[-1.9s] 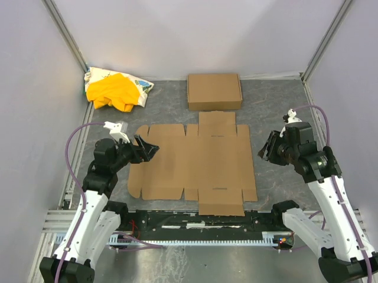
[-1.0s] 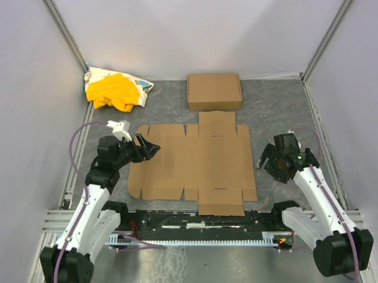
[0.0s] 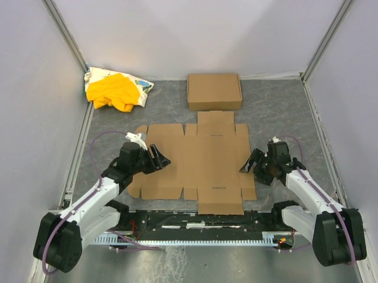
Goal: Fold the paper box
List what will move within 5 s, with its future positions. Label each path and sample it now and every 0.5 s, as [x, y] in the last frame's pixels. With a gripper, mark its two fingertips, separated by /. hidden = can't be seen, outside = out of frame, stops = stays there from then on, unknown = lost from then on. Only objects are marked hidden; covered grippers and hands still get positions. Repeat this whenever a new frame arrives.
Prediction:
unfolded brown cardboard box blank: [196, 162] [196, 161] [197, 160] [197, 159] [196, 159] [195, 159] [203, 155] [212, 150] [211, 155] [206, 162] [203, 164]
robot's left gripper: [159, 165]/[170, 162] [160, 171]/[170, 166] [162, 167]/[172, 163] [163, 167]/[172, 163] [162, 168]/[172, 164] [162, 169]/[172, 165] [163, 171]/[172, 167] [166, 174]/[174, 170] [167, 171]/[174, 167] [164, 160]/[172, 156] [162, 157]/[170, 153]
robot's right gripper: [240, 170]/[254, 179] [238, 171]/[251, 179] [235, 168]/[248, 174] [236, 170]/[251, 175] [240, 169]/[247, 171] [241, 171]/[243, 171] [246, 153]/[246, 153] [249, 145]/[249, 145] [242, 141]/[242, 140] [231, 146]/[231, 146] [223, 153]/[223, 153]

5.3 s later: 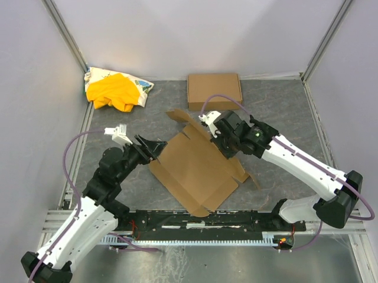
unfolded brown cardboard box blank: [201, 163] [197, 161] [197, 162] [196, 159] [193, 156] [191, 154] [191, 153] [190, 153] [190, 152] [192, 152] [195, 151]
robot's left gripper: [157, 146]/[166, 142] [150, 137]/[164, 133] [153, 135]/[168, 133] [168, 148]/[181, 143] [175, 132]/[188, 127] [169, 138]/[179, 131] [173, 133]/[180, 124] [175, 129]/[180, 121] [176, 130]/[180, 125] [178, 133]/[182, 130] [179, 135]/[183, 132]
robot's right gripper: [223, 150]/[223, 150] [224, 144]/[224, 144] [224, 144]/[224, 144] [223, 141]/[223, 141] [221, 139]/[222, 139] [218, 139]/[218, 139] [216, 139]/[216, 139] [215, 138]/[215, 138] [216, 136]/[216, 136] [216, 136]/[217, 136] [223, 130]/[223, 130]

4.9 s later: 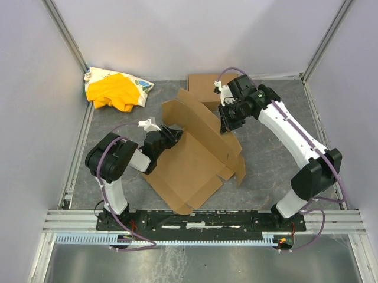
unfolded brown cardboard box blank: [194, 152] [197, 150] [194, 148] [200, 147] [205, 148] [206, 152] [207, 150] [207, 153] stops
robot's left gripper: [179, 135]/[183, 132] [180, 136]/[186, 134] [181, 144]/[188, 142] [165, 132]/[173, 130] [155, 121]/[169, 119] [157, 104]/[173, 108] [155, 93]/[174, 102] [171, 102]/[185, 116] [168, 103]/[180, 118] [161, 101]/[175, 111] [164, 110]/[177, 115]
robot's right gripper: [222, 132]/[222, 132] [226, 128]/[226, 128] [225, 129]/[225, 129] [229, 129]/[229, 129] [241, 132]/[241, 132] [236, 124]/[236, 124] [230, 117]/[230, 117] [226, 117]/[226, 117] stops

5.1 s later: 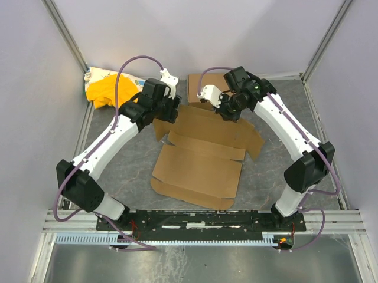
robot's left gripper: [163, 111]/[176, 115] [171, 115]/[171, 115] [171, 115]/[171, 115] [169, 115]/[169, 115] [168, 116]/[168, 116] [171, 119]/[171, 119] [174, 121]/[174, 121] [175, 121]/[175, 121] [170, 124]/[177, 121] [155, 116]/[164, 113] [177, 106]/[183, 105]
robot's right gripper: [224, 119]/[224, 119] [223, 119]/[223, 119] [224, 114]/[230, 108] [238, 114]/[253, 106] [244, 110]/[247, 109] [238, 116]/[238, 116] [233, 114]/[233, 114] [232, 113]/[232, 113] [234, 114]/[234, 114] [238, 119]/[238, 119] [238, 126]/[238, 126]

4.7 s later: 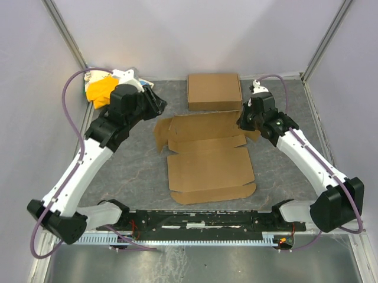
unfolded brown cardboard box blank: [209, 153] [209, 154] [209, 155] [209, 155] [210, 155] [210, 155] [210, 154] [214, 151] [219, 148] [210, 149] [207, 151]
robot's left gripper: [157, 106]/[165, 103] [179, 108]/[186, 107] [187, 110]/[194, 112] [187, 111]/[196, 116] [185, 116]/[194, 128] [188, 117]/[196, 129] [193, 122]/[194, 124] [188, 119]/[188, 119] [185, 118]/[185, 119] [184, 121]/[184, 121] [188, 125]/[188, 125]
robot's right gripper: [238, 122]/[238, 122] [238, 126]/[238, 126] [238, 129]/[238, 129] [238, 130]/[238, 130] [240, 129]/[240, 129] [240, 131]/[240, 131] [239, 132]/[239, 132] [241, 135]/[251, 134] [241, 150]/[249, 150] [240, 148]/[248, 149] [230, 141]/[239, 142]

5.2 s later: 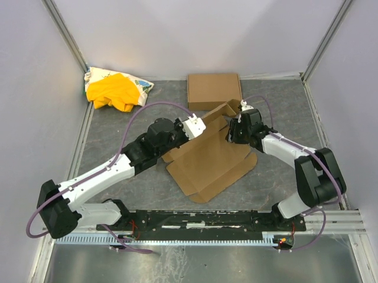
robot's right gripper: [227, 137]/[235, 138] [220, 125]/[229, 127] [218, 125]/[224, 126] [212, 130]/[219, 130] [215, 131]/[223, 131] [237, 132]/[237, 132] [239, 148]/[239, 148] [234, 145]/[234, 145] [206, 151]/[211, 149] [185, 166]/[192, 159] [172, 170]/[178, 162]

